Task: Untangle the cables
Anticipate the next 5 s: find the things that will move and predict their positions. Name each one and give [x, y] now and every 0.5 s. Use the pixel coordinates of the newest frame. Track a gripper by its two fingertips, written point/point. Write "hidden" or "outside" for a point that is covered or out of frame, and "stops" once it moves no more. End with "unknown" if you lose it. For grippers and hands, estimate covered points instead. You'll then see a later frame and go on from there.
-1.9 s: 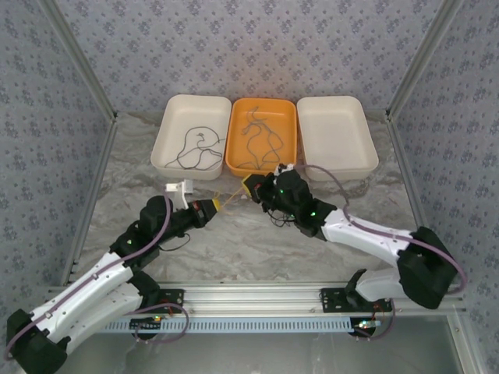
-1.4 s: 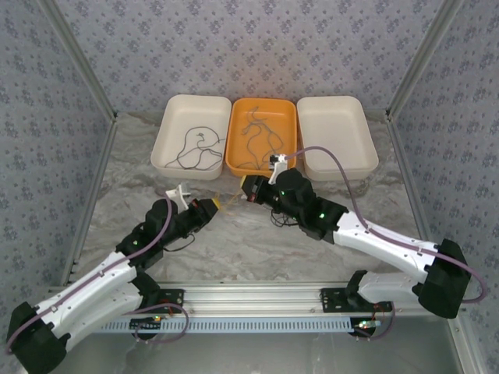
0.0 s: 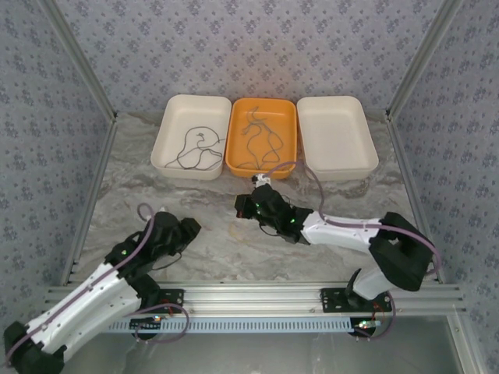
thin yellow cable: [236, 228] [253, 221] [263, 221] [268, 221] [274, 221] [287, 205] [291, 177] [302, 169] [331, 152] [343, 137] [331, 136]
robot's left gripper: [193, 232]/[198, 225] [221, 243]/[230, 238] [239, 227]/[247, 223] [254, 220]/[261, 216] [257, 220]/[260, 219] [259, 222]/[259, 221] [280, 231]/[280, 232] [290, 230]/[290, 230] [285, 208]/[301, 218] [210, 201]/[231, 203] [173, 211]/[192, 208]
robot's right gripper: [237, 199]/[238, 199] [266, 193]/[267, 194] [275, 193]/[276, 193] [280, 197]/[280, 197] [285, 198]/[285, 198] [294, 183]/[294, 183] [298, 139]/[298, 139] [299, 132]/[300, 133] [331, 100]/[331, 100] [356, 90]/[356, 90] [338, 103]/[342, 106]

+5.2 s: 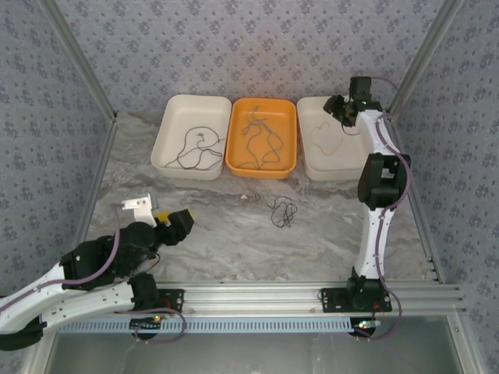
thin yellow cable: [326, 139] [315, 141] stops
thin black cable: [282, 212] [282, 212] [282, 212] [282, 212] [282, 212] [282, 212] [279, 210] [264, 204] [251, 201] [252, 203] [254, 207]
robot's left gripper: [171, 213]/[190, 210] [183, 220]/[203, 216] [189, 230]/[208, 223] [201, 234]/[218, 226] [218, 229]/[232, 219] [221, 226]/[234, 216] [219, 228]/[231, 218] [217, 217]/[228, 210] [215, 221]/[226, 209] [216, 222]/[227, 204] [224, 226]/[231, 205]
robot's right gripper: [329, 107]/[339, 115] [319, 115]/[330, 122] [255, 175]/[268, 176] [271, 199]/[286, 200] [269, 209]/[281, 207] [268, 204]/[274, 202] [267, 189]/[268, 189] [251, 166]/[251, 166] [242, 167]/[242, 167] [248, 164]/[249, 164] [255, 164]/[255, 164]

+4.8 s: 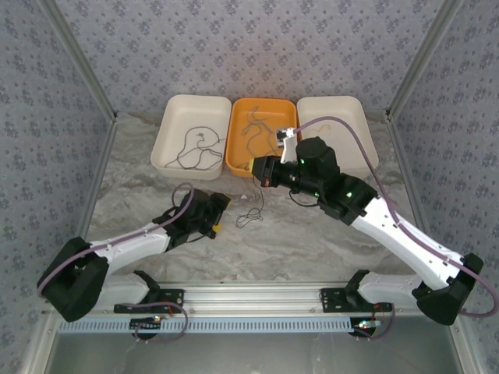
thin black cable: [253, 206] [257, 208] [259, 212] [260, 213] [253, 206] [253, 206] [264, 216] [270, 219] [272, 218] [275, 216] [278, 198]
robot's left gripper: [220, 223]/[228, 202] [235, 230]/[241, 209] [246, 235]/[251, 214] [247, 234]/[249, 219] [241, 222]/[241, 221] [213, 211]/[213, 208] [204, 226]/[208, 215] [239, 201]/[248, 199] [238, 212]/[249, 214] [246, 210]/[252, 211] [220, 207]/[220, 207]
robot's right gripper: [251, 163]/[251, 163] [258, 168]/[259, 168] [263, 175]/[263, 175] [267, 179]/[267, 179] [278, 179]/[278, 179] [292, 161]/[293, 161] [286, 187]/[286, 187] [290, 186]/[290, 186] [294, 183]/[294, 184] [295, 184]/[295, 185] [327, 151]/[328, 151]

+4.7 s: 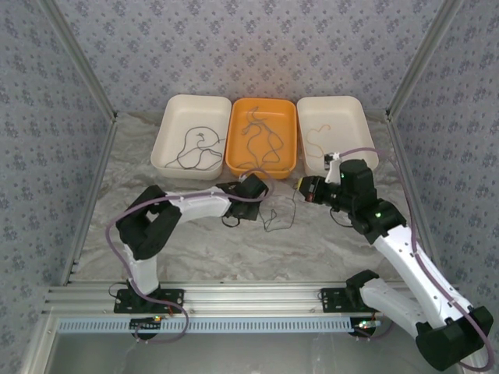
thin black cable: [277, 215] [279, 187] [280, 159] [263, 155] [241, 158] [222, 159] [213, 155] [205, 151] [199, 149] stops
robot's left gripper: [247, 210]/[247, 210] [193, 213]/[193, 213] [166, 223]/[166, 222] [161, 227]/[161, 227] [166, 223]/[166, 223] [170, 168]/[170, 168] [160, 155]/[160, 154] [170, 157]/[171, 157] [173, 154]/[178, 148] [150, 149]/[169, 130] [127, 198]/[152, 181]
robot's right gripper: [299, 183]/[300, 183] [358, 122]/[358, 122] [384, 92]/[385, 93] [390, 84]/[390, 84] [352, 80]/[352, 80] [232, 77]/[232, 77] [205, 80]/[205, 80] [201, 114]/[212, 121] [205, 93]/[221, 98] [250, 114]/[276, 119] [343, 180]/[374, 189]

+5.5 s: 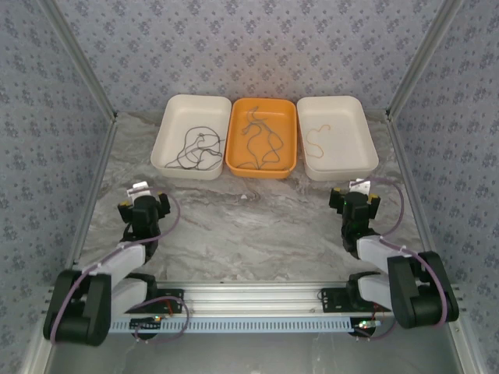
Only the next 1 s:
robot's left gripper: [129, 202]/[157, 194] [132, 187]/[159, 180] [133, 183]/[159, 177]
robot's right gripper: [340, 190]/[368, 195] [343, 186]/[369, 191] [338, 175]/[365, 179]

